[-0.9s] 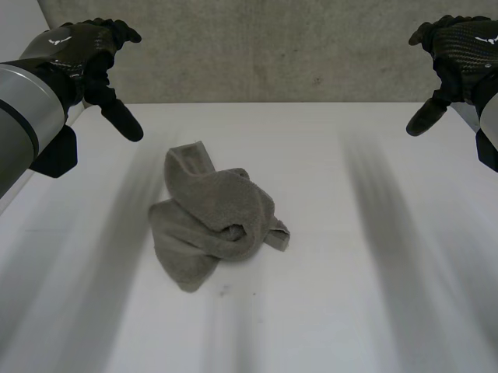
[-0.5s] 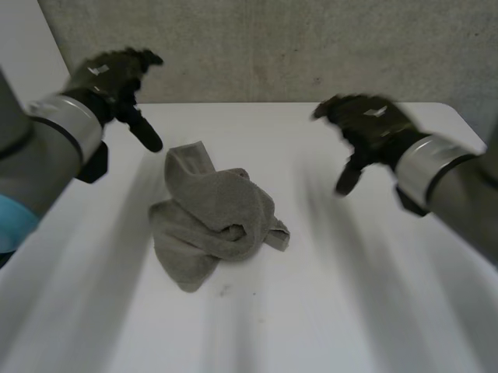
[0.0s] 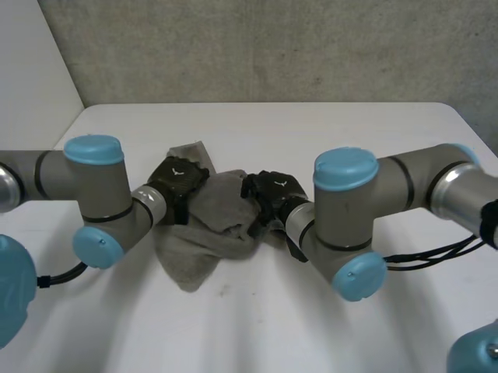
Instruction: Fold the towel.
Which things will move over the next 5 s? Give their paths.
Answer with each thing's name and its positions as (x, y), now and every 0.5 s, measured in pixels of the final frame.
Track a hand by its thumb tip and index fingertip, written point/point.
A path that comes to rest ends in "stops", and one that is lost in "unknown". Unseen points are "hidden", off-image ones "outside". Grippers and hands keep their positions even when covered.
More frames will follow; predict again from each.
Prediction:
grey towel: (210, 214) (231, 247) (252, 280) (256, 287) (255, 282) (255, 256) (266, 224) (264, 206) (256, 205) (254, 202) (253, 201)
left robot hand: (181, 221)/(207, 173) (193, 269)/(220, 201) (205, 318)/(232, 228) (165, 290)/(184, 206) (146, 309)/(164, 257) (138, 226)/(148, 208) (130, 218)/(140, 206) (112, 200)/(121, 192) (94, 186)/(101, 181) stops
right robot hand: (253, 233)/(244, 194) (291, 249)/(270, 218) (329, 266)/(297, 241) (332, 233)/(299, 166) (322, 264)/(297, 228) (318, 211)/(305, 195) (315, 259)/(293, 237) (320, 257)/(283, 204) (332, 209)/(308, 178) (337, 211)/(319, 188) (350, 195)/(333, 182)

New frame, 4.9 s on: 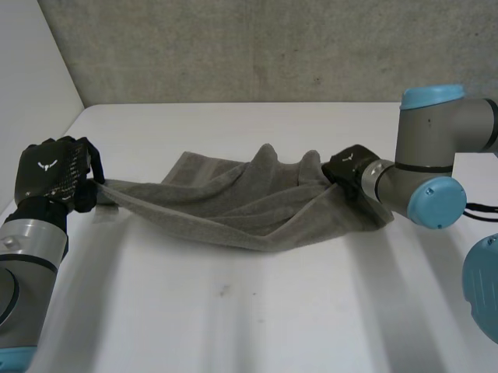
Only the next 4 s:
grey towel: (253, 201) (253, 202) (258, 200) (275, 202) (281, 234) (278, 231) (279, 226) (277, 230) (277, 230)
left robot hand: (93, 186)/(101, 182) (94, 188)/(102, 183) (90, 191)/(98, 185) (74, 205)/(83, 196) (81, 228)/(94, 215) (140, 196)/(150, 182) (149, 193)/(161, 160) (142, 197)/(155, 125) (145, 201)/(154, 122)
right robot hand: (348, 194)/(331, 182) (356, 197)/(340, 182) (382, 196)/(366, 178) (466, 189)/(450, 170) (487, 206)/(476, 189) (441, 191)/(424, 174) (434, 197)/(418, 164) (438, 226)/(413, 166) (449, 253)/(425, 212)

